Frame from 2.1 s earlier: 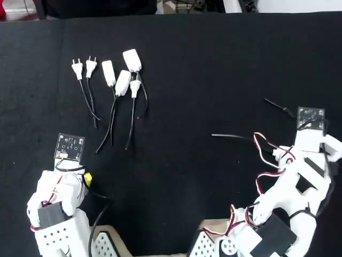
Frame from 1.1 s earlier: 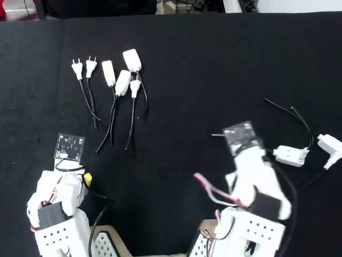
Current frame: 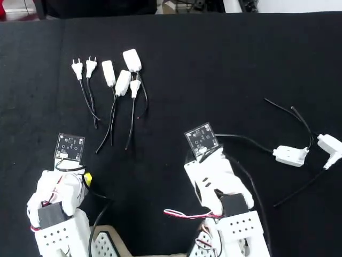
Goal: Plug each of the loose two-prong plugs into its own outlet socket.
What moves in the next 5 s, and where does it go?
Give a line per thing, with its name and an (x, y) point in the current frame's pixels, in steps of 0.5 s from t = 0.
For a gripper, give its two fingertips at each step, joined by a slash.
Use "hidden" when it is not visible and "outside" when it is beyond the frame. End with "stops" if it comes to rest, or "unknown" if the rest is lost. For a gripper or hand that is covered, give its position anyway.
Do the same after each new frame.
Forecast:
left gripper: (72, 172)/(89, 175) (70, 153)/(95, 152) (82, 121)/(112, 123) (109, 89)/(132, 96) (117, 82)/(135, 88) (117, 82)/(134, 87) (118, 83)/(130, 87) (117, 83)/(129, 87) (117, 84)/(129, 88) (127, 101)/(139, 105) (113, 161)/(124, 168)

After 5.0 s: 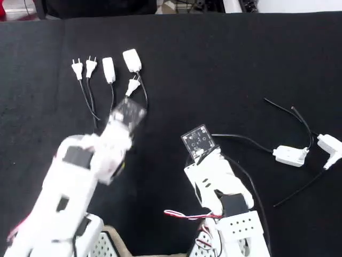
left gripper: (113, 160)/(123, 167) (118, 184)/(127, 193) (121, 187)/(134, 197) (123, 188)/(137, 199) (125, 185)/(135, 196) (127, 185)/(134, 195) (120, 174)/(129, 182) (119, 167)/(127, 176) (121, 162)/(127, 174) (123, 157)/(128, 172) (123, 158)/(134, 182)

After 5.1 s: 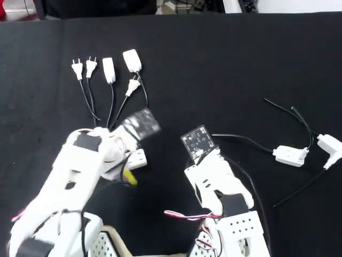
white two-prong plug with black cord: (132, 87) (132, 87) (132, 87) (132, 87) (132, 87) (132, 87) (133, 90) (133, 93) (140, 91) (165, 93) hidden
left gripper: (123, 158)/(136, 184) (72, 170)/(85, 173) (73, 175)/(85, 177) (74, 176)/(85, 179) stops
right gripper: (201, 168)/(212, 162) (205, 161)/(216, 156) (172, 116)/(184, 110) (144, 96)/(158, 94) (130, 90)/(143, 90) (128, 90)/(139, 90) (129, 92)/(138, 91) (130, 93)/(137, 93) (137, 92)/(144, 90) (161, 94)/(169, 92) (197, 137)/(202, 131)

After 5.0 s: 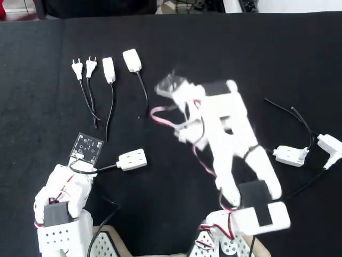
right gripper: (197, 137)/(202, 131) (192, 149)/(195, 142) (180, 160)/(183, 152) (179, 157)/(184, 153) (178, 154)/(186, 155) (181, 148)/(192, 152) (194, 140)/(205, 145) (213, 136)/(224, 140) (208, 154)/(219, 155) (201, 166)/(212, 163) (184, 164)/(194, 158)

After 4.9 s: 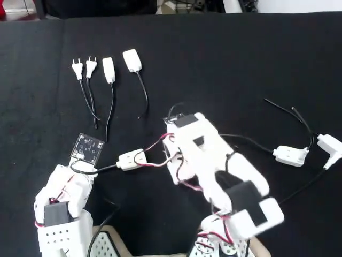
white two-prong plug with black cord: hidden (179, 154) (178, 155) (178, 155) (186, 138) (187, 133) (189, 130) (192, 131) (196, 132) (193, 132) (191, 130)
right gripper: (183, 166)/(192, 160) (191, 154)/(201, 150) (202, 147)/(212, 142) (198, 171)/(203, 164) (204, 149)/(208, 146) (206, 141)/(211, 139) (207, 137)/(211, 136) (202, 134)/(207, 136) (198, 131)/(204, 136) (195, 131)/(201, 137) (193, 128)/(200, 135)

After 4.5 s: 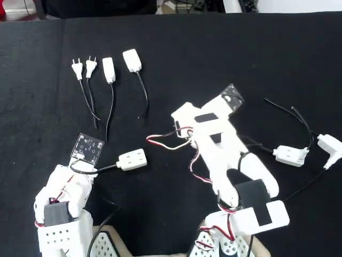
white two-prong plug with black cord: (193, 132) (191, 130) (188, 127) (186, 125) (187, 125) (187, 126) (187, 130) (189, 135) (192, 140) (194, 145) (203, 147)
right gripper: (195, 131)/(201, 137) (193, 128)/(200, 135) (192, 126)/(199, 134) (190, 123)/(198, 132) (194, 121)/(202, 130) (191, 121)/(199, 130) (189, 125)/(196, 133) (189, 131)/(196, 138) (191, 136)/(199, 141) (193, 141)/(201, 142) (199, 146)/(206, 141)

